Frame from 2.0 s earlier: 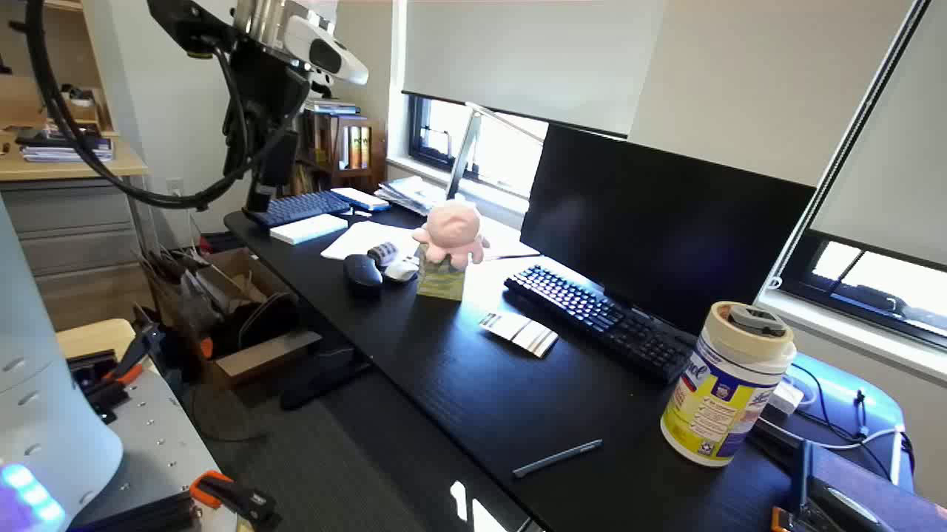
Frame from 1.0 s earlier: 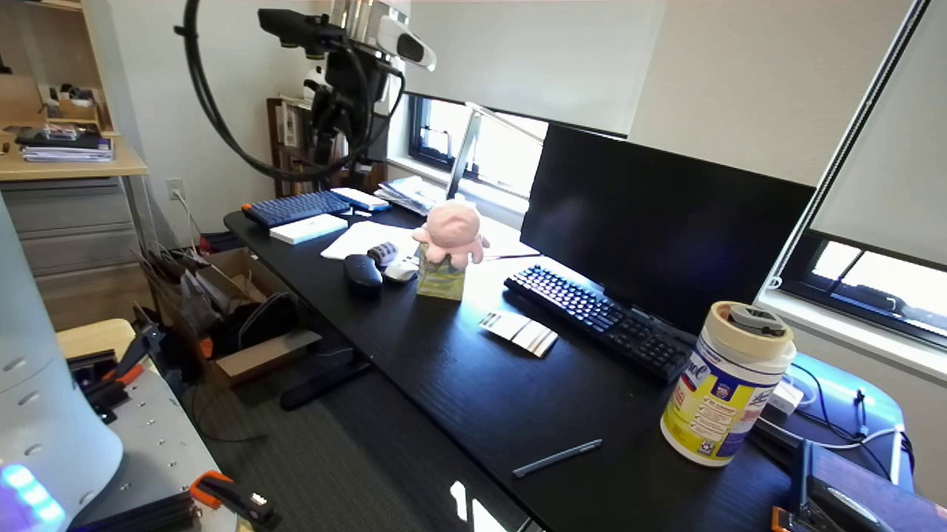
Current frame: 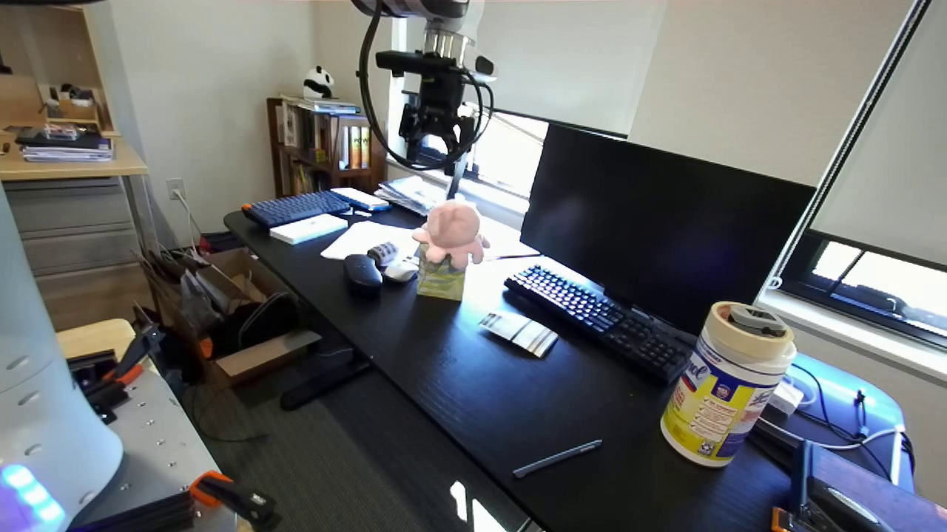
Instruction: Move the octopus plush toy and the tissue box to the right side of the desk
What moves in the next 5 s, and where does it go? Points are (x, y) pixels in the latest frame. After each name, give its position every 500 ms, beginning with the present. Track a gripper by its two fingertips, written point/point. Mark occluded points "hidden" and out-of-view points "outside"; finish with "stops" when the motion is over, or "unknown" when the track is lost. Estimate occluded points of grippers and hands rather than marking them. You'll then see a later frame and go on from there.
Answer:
pink octopus plush toy: (451, 233) (453, 234) (454, 235) (452, 236) (451, 236) (454, 230) (460, 213) (468, 203) (516, 239) (573, 287) (573, 302)
gripper: (447, 176)/(413, 166) (450, 203)/(419, 191) (471, 219)/(441, 209) (473, 211)/(443, 201) (472, 222)/(445, 212) (469, 211)/(454, 207) (466, 191)/(463, 191) (475, 181)/(472, 181) (505, 211)/(503, 212) (564, 260)/(561, 261) (562, 268)/(559, 269)

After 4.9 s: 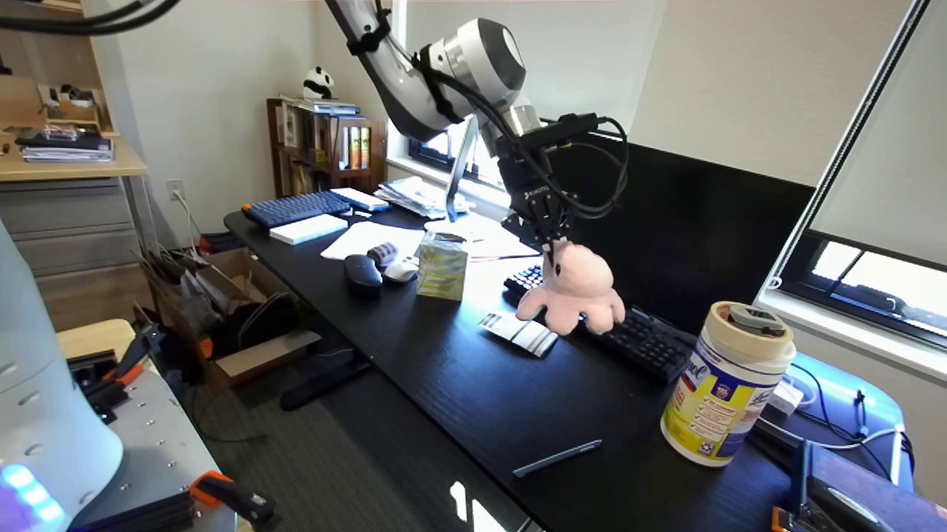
pink octopus plush toy: (574, 293) (564, 366) (591, 364) (601, 372) (609, 373) stops
gripper: (563, 262)/(560, 264) (557, 335)/(554, 336) (586, 334)/(583, 335) (592, 341)/(589, 343) (605, 344)/(603, 345) (619, 336)/(598, 346) (618, 297)/(579, 320) (520, 270)/(475, 290) (419, 230)/(364, 240) (392, 191)/(335, 192) (395, 188)/(340, 186)

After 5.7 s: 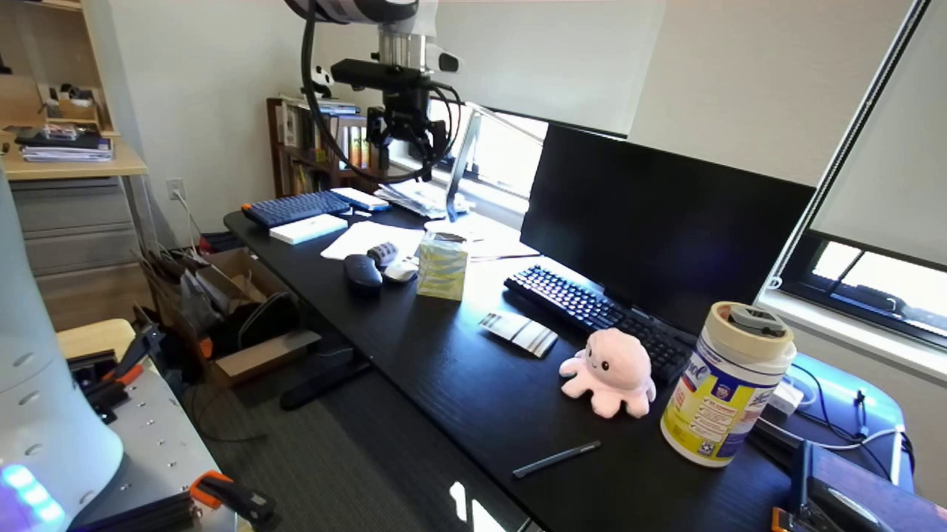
yellow-green patterned tissue box: (442, 266) (442, 266) (442, 266) (442, 266) (442, 266) (442, 266) (440, 267) (435, 268) (433, 279) (454, 321) (517, 367)
gripper: (425, 181)/(386, 171) (426, 179)/(387, 169) (463, 182)/(422, 181) (486, 211)/(449, 209) (481, 237)/(446, 235) (483, 257)/(451, 254) (478, 254)/(463, 254) (471, 240)/(468, 240) (464, 247)/(462, 247) (495, 286)/(492, 285) (585, 340)/(582, 339)

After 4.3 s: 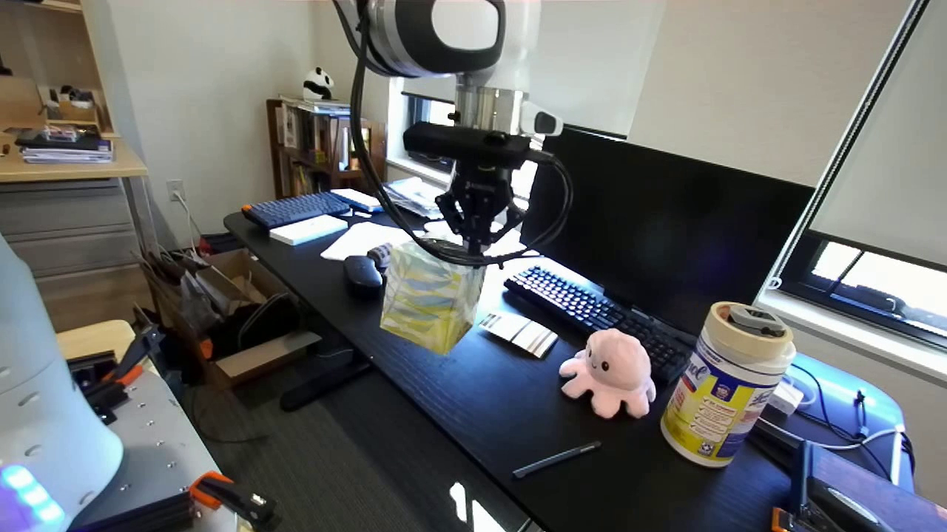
yellow-green patterned tissue box: (434, 296) (496, 368) (559, 366) (603, 425) (640, 462) (657, 459) (658, 464) (666, 469) stops
gripper: (477, 266)/(475, 265) (554, 335)/(550, 334) (618, 343)/(615, 341) (660, 411)/(656, 409) (708, 447)/(704, 445) (725, 446)/(721, 444) (720, 460)/(717, 458) (744, 475)/(714, 459) (767, 415)/(697, 385) (659, 280)/(590, 268) (517, 226)/(464, 220)

